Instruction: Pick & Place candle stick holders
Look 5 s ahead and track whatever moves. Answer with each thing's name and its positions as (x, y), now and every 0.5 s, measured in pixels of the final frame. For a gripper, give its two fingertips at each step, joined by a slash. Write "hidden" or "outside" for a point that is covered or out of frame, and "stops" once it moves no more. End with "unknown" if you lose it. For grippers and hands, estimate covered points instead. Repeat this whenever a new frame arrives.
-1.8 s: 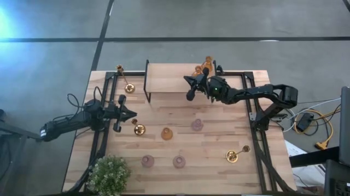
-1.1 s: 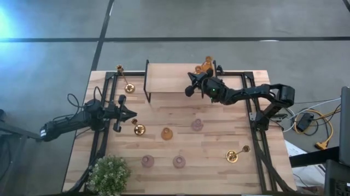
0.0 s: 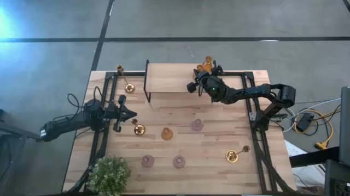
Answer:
robot's left gripper: (138, 114)/(137, 115) (138, 114)/(137, 115) (138, 114)/(137, 115) (138, 114)/(137, 115) (138, 111)/(138, 112) (117, 89)/(117, 90) (128, 86)/(128, 87) (159, 100)/(159, 100) (162, 112)/(162, 113) (165, 120)/(164, 122) (168, 122)/(166, 126)
robot's right gripper: (194, 70)/(194, 70) (194, 69)/(194, 69) (192, 79)/(192, 79) (201, 86)/(201, 86) (221, 85)/(221, 85) (218, 84)/(218, 84) (217, 83)/(218, 83) (218, 84)/(218, 84) (218, 85)/(218, 85) stops

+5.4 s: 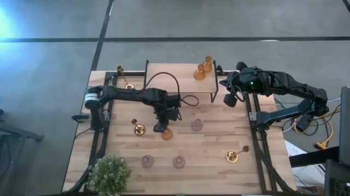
amber glass candle holder: (167, 133) (167, 133) (167, 135) (179, 116) (193, 91) (194, 79) (195, 78) (196, 78) (196, 77) (198, 76) (204, 76)
robot's left gripper: (169, 125)/(167, 129) (169, 127)/(168, 131) (169, 130)/(169, 131) (175, 124)/(175, 125) (186, 84)/(187, 85) (187, 73)/(187, 73) (189, 72)/(190, 72) (190, 73)/(191, 73) (190, 73)/(191, 73) (191, 72)/(192, 73) (191, 68)/(194, 73)
robot's right gripper: (220, 83)/(220, 83) (220, 83)/(220, 83) (220, 82)/(220, 82) (220, 82)/(220, 82) (213, 82)/(213, 82) (203, 83)/(204, 81) (195, 83)/(199, 75) (192, 80)/(196, 73) (193, 77)/(195, 73) (194, 76)/(196, 72) (203, 75)/(205, 72)

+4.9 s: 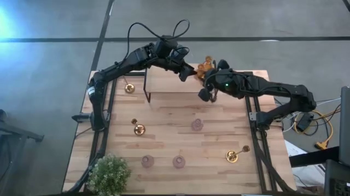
amber glass candle holder: (203, 75) (211, 82) (211, 85) (210, 84) (207, 83) (204, 83) (206, 84) stops
robot's left gripper: (192, 68)/(194, 72) (193, 62)/(197, 69) (195, 58)/(198, 67) (189, 59)/(192, 68) (165, 58)/(169, 67) (154, 57)/(159, 65) stops
robot's right gripper: (201, 75)/(203, 72) (209, 78)/(211, 75) (210, 81)/(212, 79) (210, 80)/(212, 77) (204, 80)/(206, 78) (202, 79)/(204, 77) (205, 80)/(207, 79) (207, 79)/(209, 77) stops

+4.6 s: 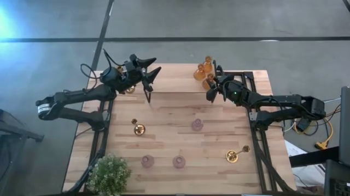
robot's left gripper: (155, 57)/(159, 65) (155, 56)/(159, 65) (155, 57)/(159, 65) (155, 57)/(160, 65) (155, 56)/(159, 65) (164, 75)/(166, 84) (164, 78)/(166, 86) stops
robot's right gripper: (207, 80)/(210, 77) (206, 81)/(211, 76) (206, 81)/(213, 74) (216, 82)/(222, 75) (225, 84)/(225, 76) (225, 102)/(224, 100) (206, 118)/(206, 117) (199, 119)/(200, 115) (198, 120)/(199, 116) (197, 121)/(198, 118) (198, 121)/(198, 121)

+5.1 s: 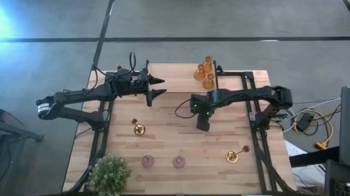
pink glass candle holder: (200, 122) (192, 106) (190, 94) (190, 95) (191, 95) (190, 96) (186, 88) (175, 71) (164, 62) (157, 63) (155, 65)
robot's left gripper: (164, 80)/(166, 88) (173, 87)/(175, 97) (190, 86)/(193, 97) (195, 88)/(197, 99) (196, 91)/(197, 96) (195, 90)/(196, 95) (190, 83)/(192, 88) (176, 58)/(179, 62) (163, 52)/(167, 54) (156, 56)/(160, 58) (154, 57)/(158, 58)
robot's right gripper: (199, 120)/(199, 120) (199, 103)/(199, 103) (197, 93)/(197, 92) (196, 92)/(196, 92) (196, 93)/(196, 92) (195, 95)/(196, 94) (205, 98)/(206, 96) (227, 88)/(228, 87) (234, 92)/(235, 91) stops

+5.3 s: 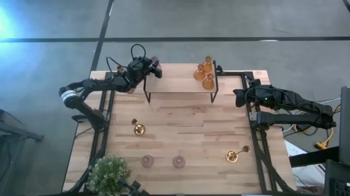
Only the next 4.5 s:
robot's left gripper: (155, 58)/(159, 59) (155, 58)/(159, 60) (154, 59)/(159, 61) (154, 59)/(161, 62) (150, 57)/(159, 61) (151, 63)/(158, 68) (155, 88)/(154, 98) (156, 113)/(152, 125) (162, 130)/(155, 141) (153, 140)/(145, 149)

